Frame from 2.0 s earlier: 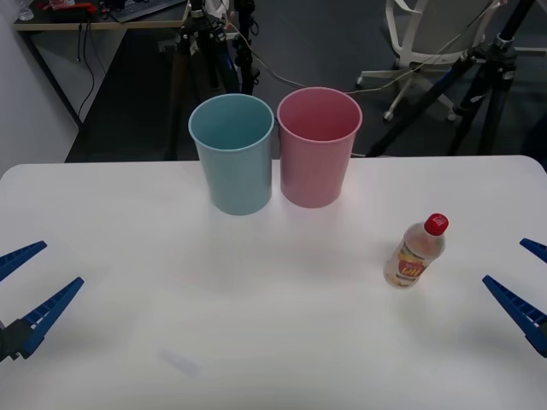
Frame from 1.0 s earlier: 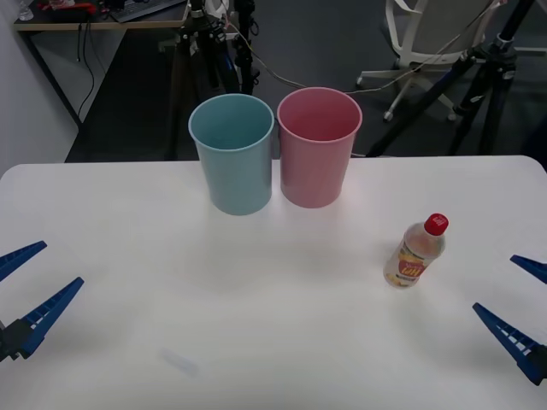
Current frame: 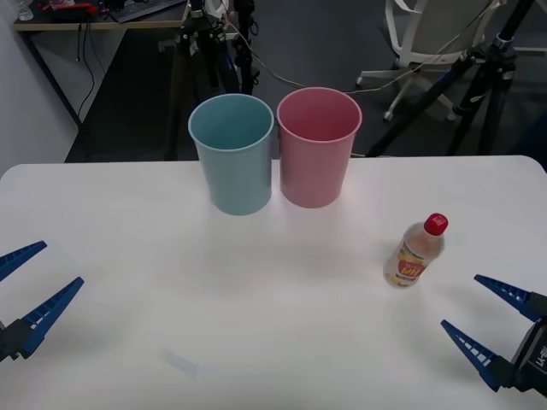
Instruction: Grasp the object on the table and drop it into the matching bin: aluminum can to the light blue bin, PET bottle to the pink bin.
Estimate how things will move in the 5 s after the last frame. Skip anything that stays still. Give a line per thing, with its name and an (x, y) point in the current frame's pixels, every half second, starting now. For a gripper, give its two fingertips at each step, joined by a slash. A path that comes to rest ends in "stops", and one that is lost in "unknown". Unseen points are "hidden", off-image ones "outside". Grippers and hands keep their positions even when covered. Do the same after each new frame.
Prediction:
PET bottle with red cap: (415, 253) (415, 253) (415, 253) (415, 253) (415, 253) (412, 250) (412, 250) (425, 260) (449, 260) (471, 227) (480, 181)
robot's right gripper: (449, 323)/(479, 282) (434, 297)/(468, 263) (413, 283)/(448, 253) (393, 269)/(429, 242) (380, 253)/(416, 228) (389, 246)/(409, 232) (396, 243)/(404, 237) (409, 256)/(417, 249) (428, 258)/(437, 250) (447, 226)/(457, 218) (452, 180)/(462, 172)

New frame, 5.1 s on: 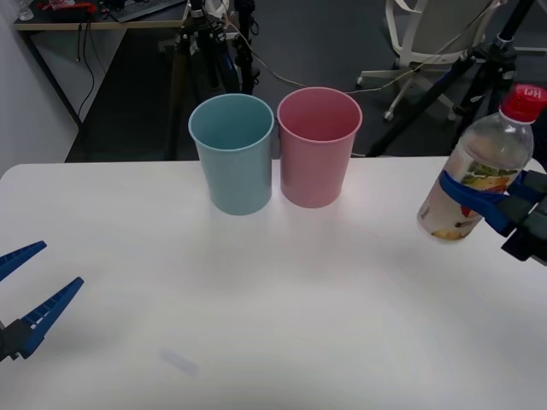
PET bottle with red cap: (480, 169) (454, 111) (400, 68) (360, 45) (338, 40) (333, 44) (331, 47) (328, 62) (323, 95) (320, 127) (314, 152)
robot's right gripper: (449, 169)/(459, 161) (422, 115)/(433, 107) (376, 71)/(386, 65) (339, 47)/(349, 43) (321, 42)/(331, 39) (316, 49)/(326, 45) (315, 47)/(326, 44) (315, 48)/(325, 44) (298, 53)/(342, 36) (298, 51)/(342, 35) (308, 56)/(353, 39)

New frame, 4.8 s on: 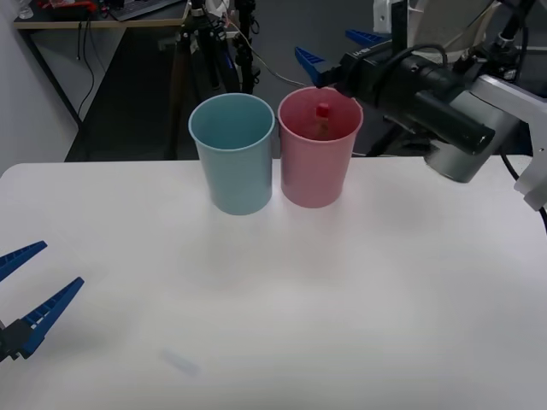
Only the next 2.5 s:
robot's right gripper: (300, 53)/(345, 37) (326, 63)/(374, 43) (356, 95)/(405, 71) (396, 140)/(444, 123) (410, 195)/(455, 170) (408, 260)/(448, 223)

